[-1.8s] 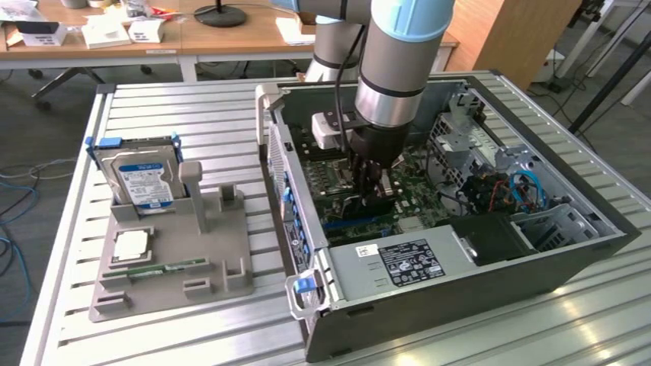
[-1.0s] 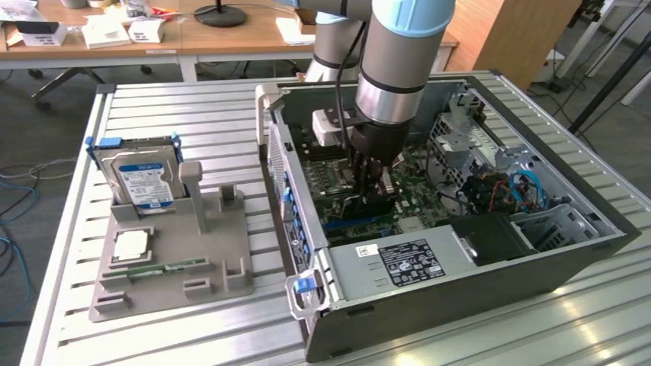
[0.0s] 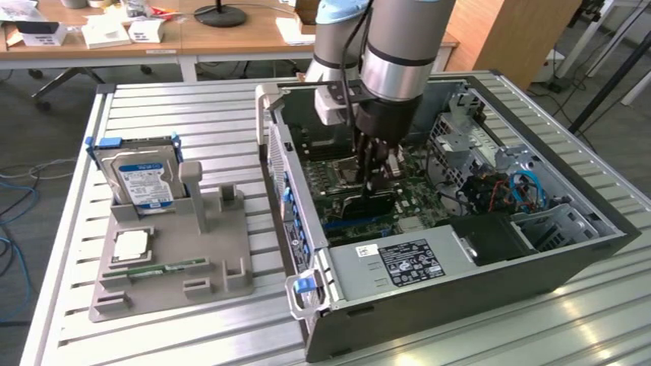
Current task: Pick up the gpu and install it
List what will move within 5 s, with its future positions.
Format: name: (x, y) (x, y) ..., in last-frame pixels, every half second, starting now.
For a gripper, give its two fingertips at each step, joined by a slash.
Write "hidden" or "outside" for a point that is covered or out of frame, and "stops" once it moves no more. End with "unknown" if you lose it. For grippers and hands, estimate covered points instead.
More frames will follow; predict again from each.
gripper: (361, 185)/(366, 196) (363, 176)/(369, 187) (366, 166)/(372, 178) (368, 157)/(375, 168) (370, 151)/(377, 162) (371, 149)/(377, 161) (371, 149)/(377, 161) (371, 149)/(377, 160) (373, 154)/(374, 156) stops

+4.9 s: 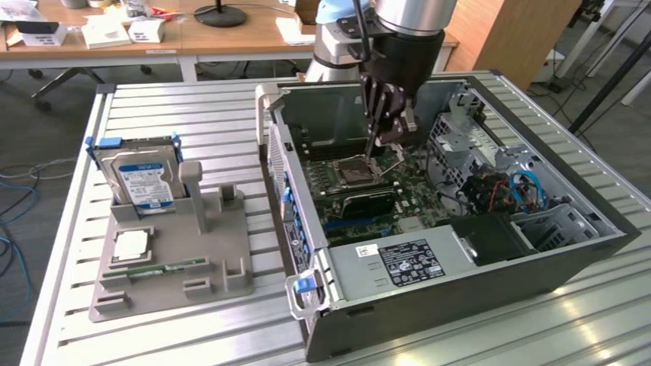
gripper: (373, 156)/(373, 156) (372, 161)/(372, 161) (371, 166)/(371, 166) (369, 170)/(369, 170) (368, 174)/(368, 174) (367, 178)/(367, 179) (366, 183)/(366, 183) (365, 187)/(365, 187) stops

